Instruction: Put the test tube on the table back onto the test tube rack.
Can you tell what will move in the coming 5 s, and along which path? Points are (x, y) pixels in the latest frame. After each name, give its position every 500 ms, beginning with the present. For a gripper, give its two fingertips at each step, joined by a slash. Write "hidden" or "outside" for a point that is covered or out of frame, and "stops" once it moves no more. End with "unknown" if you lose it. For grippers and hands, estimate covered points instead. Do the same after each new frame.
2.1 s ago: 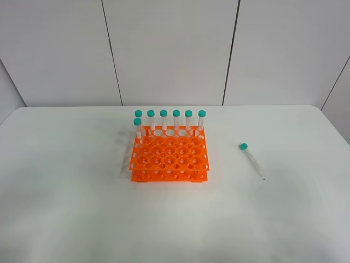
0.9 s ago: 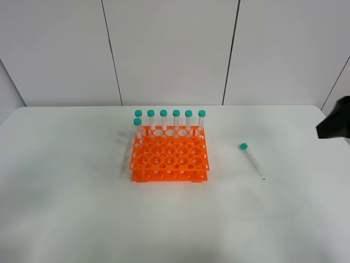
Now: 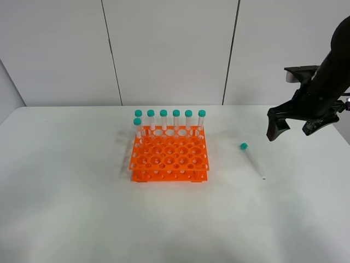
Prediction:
clear test tube with teal cap: (252, 161) (252, 161) (252, 161) (252, 161) (252, 161) (252, 161) (254, 160) (270, 134) (257, 123) (231, 123) (207, 128)
right gripper: (270, 140)/(306, 135) (261, 148)/(295, 142) (254, 154)/(287, 147) (247, 159)/(278, 153) (243, 165)/(273, 159) (244, 170)/(271, 165) (252, 169)/(265, 165) (270, 144)/(278, 142) (258, 135)/(267, 136) (233, 136)/(243, 142) (210, 142)/(221, 151)

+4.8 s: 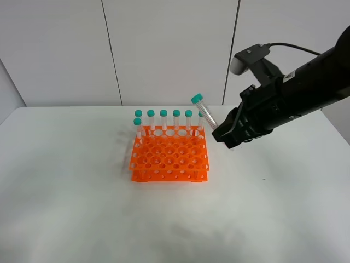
clear test tube with teal cap: (213, 123) (193, 140) (192, 140) (182, 135) (178, 131) (177, 131) (177, 131) (177, 131) (177, 131) (178, 133) (179, 134)
left gripper: outside outside outside (80, 92)/(60, 104) (98, 79)/(82, 94) (139, 88)/(120, 102) (160, 96)/(143, 111) (165, 95)/(150, 111) (169, 100)/(154, 115) (175, 104)/(159, 117) (174, 103)/(158, 116)
right gripper: (215, 137)/(226, 145) (197, 152)/(208, 163) (195, 152)/(206, 163) (186, 147)/(202, 161) (180, 145)/(198, 160) (180, 145)/(198, 159) (180, 145)/(198, 159) (180, 145)/(198, 159) (180, 145)/(198, 160) stops

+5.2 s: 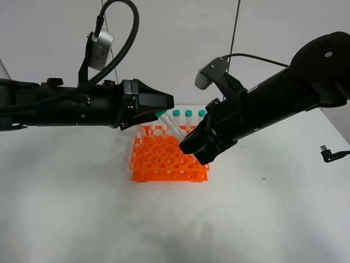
right gripper: (182, 148)/(199, 161) (182, 148)/(199, 162) (180, 148)/(198, 161) (180, 148)/(197, 161) (179, 143)/(203, 153) (178, 135)/(212, 139) (215, 124)/(255, 117) (267, 122)/(310, 115) (293, 126)/(339, 121) (313, 159)/(347, 157) (340, 212)/(349, 214)

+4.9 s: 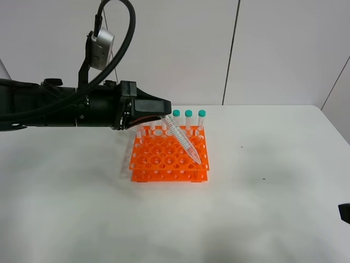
clear test tube with teal cap: (180, 138) (180, 138) (180, 138) (178, 133) (176, 126) hidden hidden (153, 90) (156, 106) (156, 108) (153, 118)
left gripper: (170, 108)/(162, 115) (170, 108)/(162, 115) (170, 108)/(162, 115) (168, 103)/(160, 110) (165, 96)/(157, 103) (160, 92)/(154, 88) (155, 88)/(152, 71) (161, 93)/(156, 74) (169, 102)/(161, 91) (170, 103)/(163, 92) (166, 113)/(159, 102)

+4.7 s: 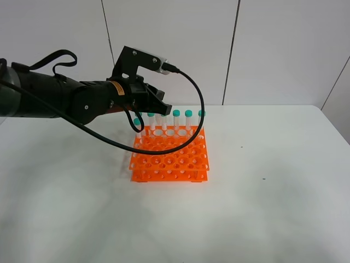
clear test tube with teal cap: (157, 115) (150, 121) (151, 121) (151, 121) (151, 122) (151, 127) (151, 127) (151, 131) (151, 133) stops
left gripper: (169, 110)/(162, 97) (164, 116)/(156, 106) (166, 115)/(158, 106) (166, 115)/(158, 106) (166, 117)/(158, 107) (165, 121)/(157, 111) (164, 121)/(156, 111) (165, 126)/(157, 115) (165, 128)/(157, 117) (165, 129)/(157, 119) (165, 131)/(157, 120)

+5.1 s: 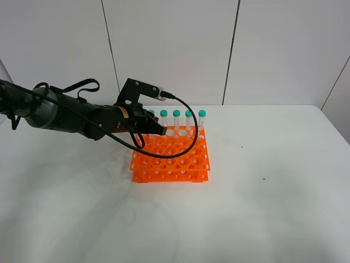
left gripper: (165, 131)/(157, 121) (165, 131)/(158, 120) (166, 131)/(158, 120) (166, 131)/(158, 120) (166, 131)/(158, 120) (166, 132)/(158, 121) (166, 132)/(159, 122) (166, 126)/(159, 116) (165, 112)/(160, 103) (148, 105)/(144, 92) (123, 123)/(95, 116)

